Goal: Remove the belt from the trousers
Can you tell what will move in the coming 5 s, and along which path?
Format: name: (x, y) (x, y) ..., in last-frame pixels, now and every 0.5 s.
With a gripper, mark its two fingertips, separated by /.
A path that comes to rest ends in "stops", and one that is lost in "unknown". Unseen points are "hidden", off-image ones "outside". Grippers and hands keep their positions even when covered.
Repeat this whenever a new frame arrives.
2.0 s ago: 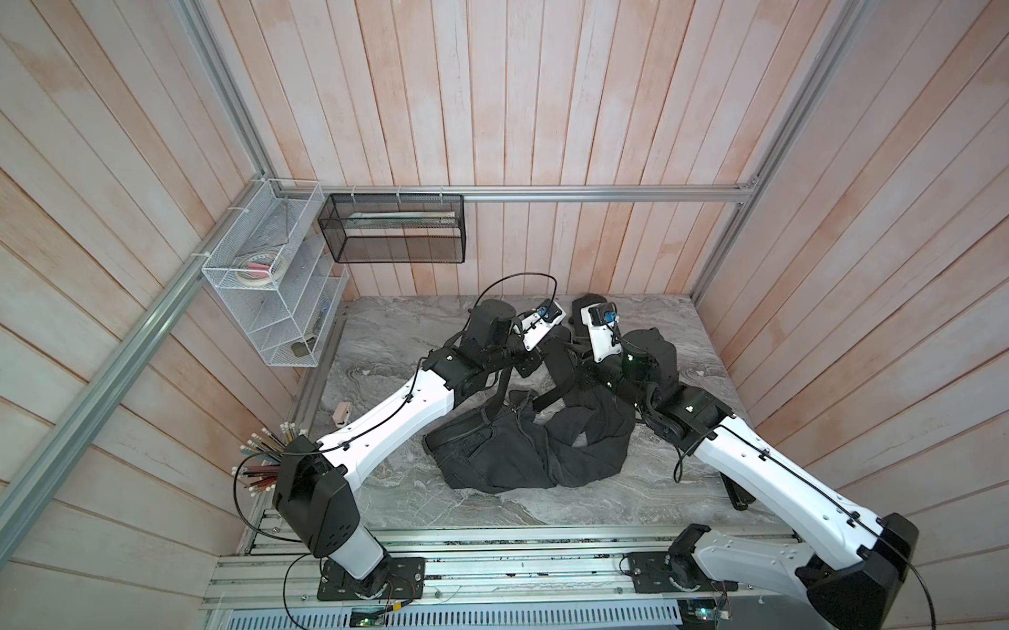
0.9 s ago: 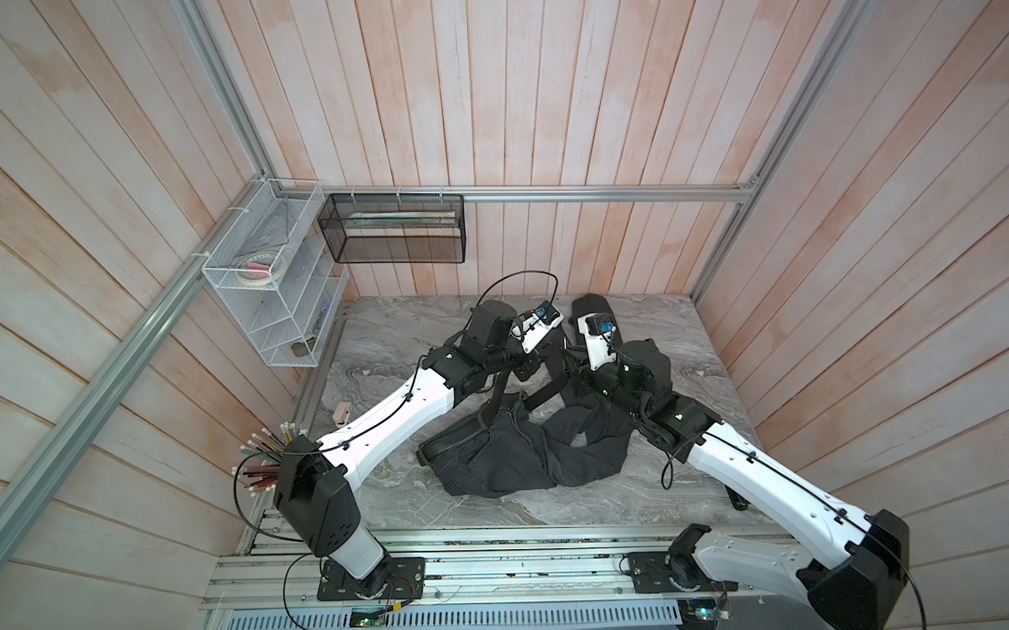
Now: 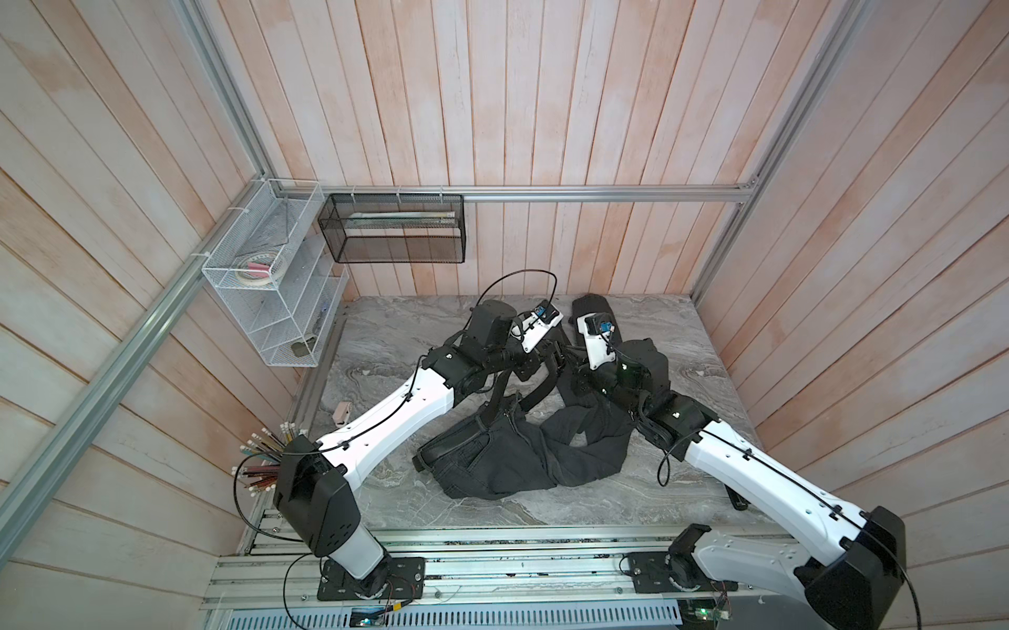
black belt with buckle: (503, 398) (503, 398) (509, 392) (511, 391) (505, 393) (499, 396) (494, 397) (512, 386) (540, 367) (559, 357) (562, 356)
robot's left gripper: (548, 344)/(549, 345) (547, 342)/(548, 343) (551, 323)/(552, 324) (540, 322)/(541, 323) (524, 326)/(525, 327) (522, 335)/(523, 336) (512, 337)/(513, 338) (503, 338)/(516, 343) (511, 337)/(529, 350) (526, 361)/(543, 375) (557, 341)/(574, 366)
robot's right gripper: (564, 350)/(567, 349) (565, 357)/(569, 356) (571, 377)/(575, 376) (580, 377)/(600, 377) (573, 378)/(594, 383) (563, 371)/(585, 379) (576, 377)/(582, 378) (594, 330)/(600, 330) (607, 306)/(613, 305) (602, 309)/(607, 308) (590, 315)/(595, 315)

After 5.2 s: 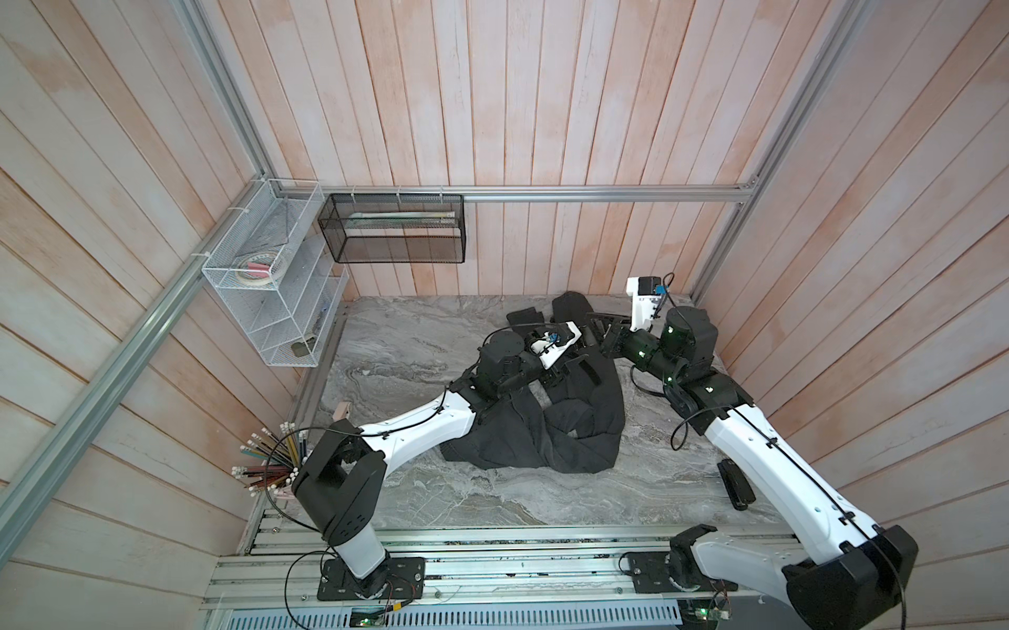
black belt with buckle: (561, 356) (558, 358) (530, 369) (516, 366) (510, 368) (503, 362) (502, 359) (499, 358) (504, 352) (517, 349) (526, 352)
dark grey trousers: (547, 400) (547, 402) (533, 408) (528, 411) (527, 410) (527, 406) (528, 406) (530, 403) (552, 394) (582, 384) (585, 383)
robot's left gripper: (567, 332)/(584, 355) (571, 336)/(573, 338) (549, 322)/(551, 324) (549, 306)/(551, 307) (550, 307)/(551, 308) (544, 292)/(545, 293) (536, 282)/(537, 283) (530, 284)/(532, 285) (480, 263)/(481, 264) (456, 348)/(457, 348) (452, 372)/(462, 368)
robot's right gripper: (586, 316)/(590, 316) (585, 321)/(601, 324) (558, 364)/(577, 362) (550, 376)/(572, 371) (516, 406)/(535, 399) (491, 406)/(502, 400) (486, 412)/(502, 403) (483, 416)/(500, 406) (541, 384)/(542, 384) (577, 365)/(579, 365) (585, 363)/(587, 363)

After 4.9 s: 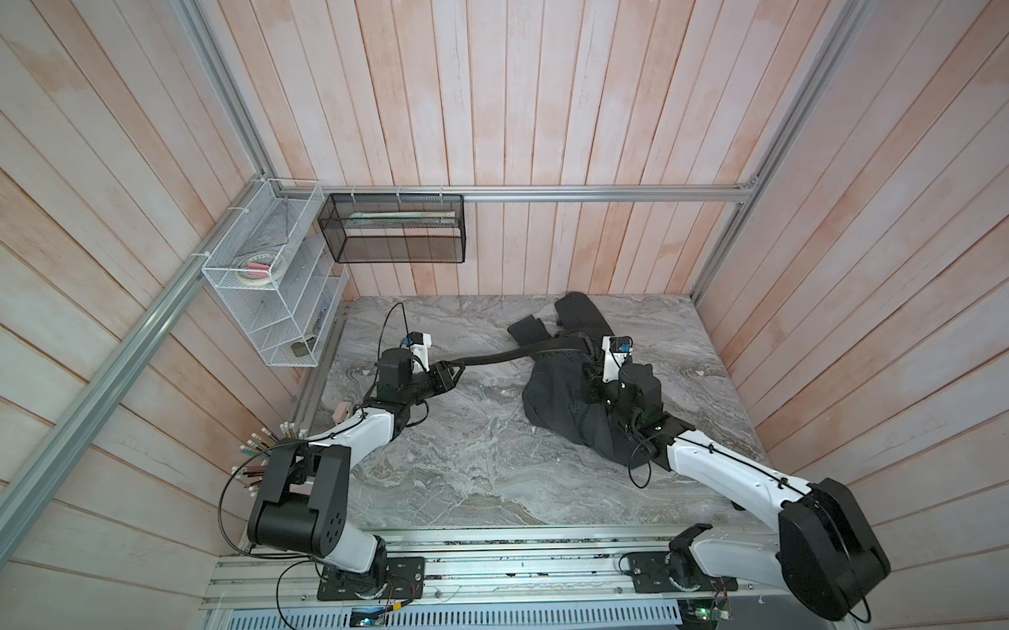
black belt with buckle: (523, 353) (534, 350) (563, 346) (554, 344) (525, 348) (510, 374) (522, 394) (520, 397) (520, 397) (520, 392) (515, 345)
robot's left gripper: (454, 370)/(463, 367) (481, 363)/(498, 368) (540, 350)/(553, 371) (541, 338)/(542, 339) (490, 303)/(491, 304) (451, 347)/(456, 348) (489, 329)/(508, 349) (542, 329)/(551, 357) (556, 331)/(556, 332) (539, 307)/(540, 308) (496, 243)/(497, 244)

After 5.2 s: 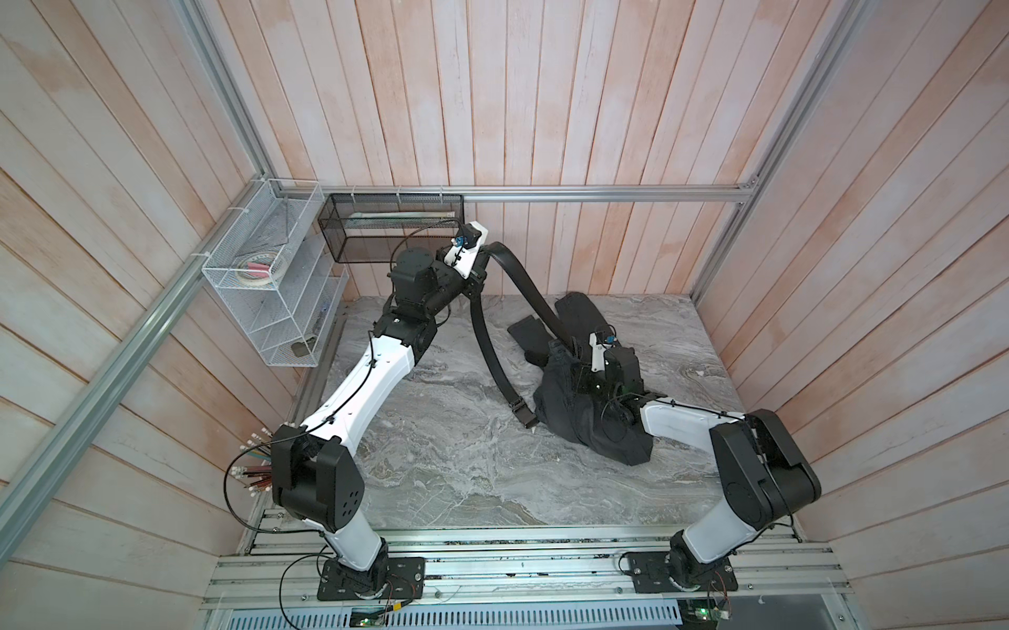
black belt with buckle: (512, 326) (498, 326) (487, 321) (478, 310) (472, 300) (456, 304) (436, 331) (425, 356) (438, 361) (446, 364) (446, 364)
robot's left gripper: (488, 247)/(489, 248) (442, 242)/(443, 243) (423, 243)/(425, 243) (409, 231)/(411, 231) (398, 220)/(400, 221) (377, 237)/(378, 237) (366, 251)/(368, 251) (403, 322)/(409, 321) (393, 340)/(427, 340) (377, 368)/(414, 367) (369, 391)/(406, 389)
robot's right gripper: (573, 367)/(574, 367) (565, 368)/(567, 368) (563, 366)/(565, 366) (564, 368)/(570, 368) (565, 370)/(574, 370) (565, 369)/(575, 369) (562, 368)/(577, 368) (563, 318)/(582, 316) (609, 343)/(646, 342) (667, 396)/(709, 409) (651, 390)/(691, 397)

